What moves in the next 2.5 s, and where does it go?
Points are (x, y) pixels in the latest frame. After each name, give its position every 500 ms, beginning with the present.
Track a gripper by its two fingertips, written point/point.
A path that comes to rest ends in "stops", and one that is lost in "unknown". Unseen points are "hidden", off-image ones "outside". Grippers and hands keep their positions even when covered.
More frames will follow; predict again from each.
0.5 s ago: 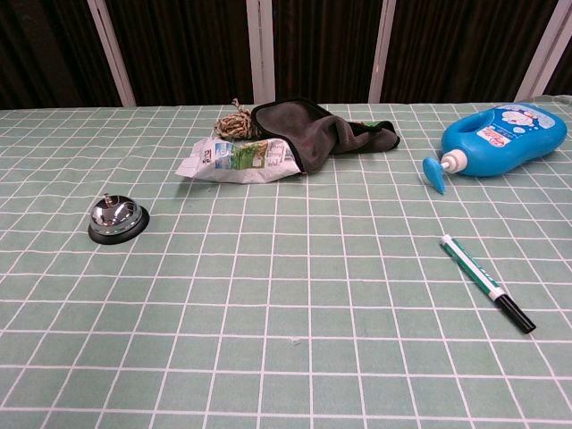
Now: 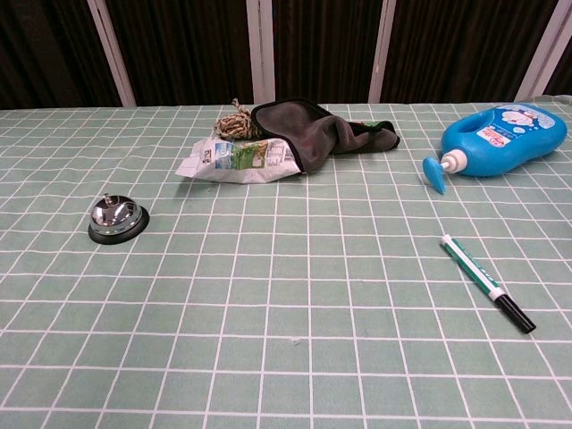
gripper with orange fingertips: outside (103, 165)/(46, 214) (111, 186)/(57, 232) (112, 193)/(60, 245) (94, 105)/(50, 194) outside

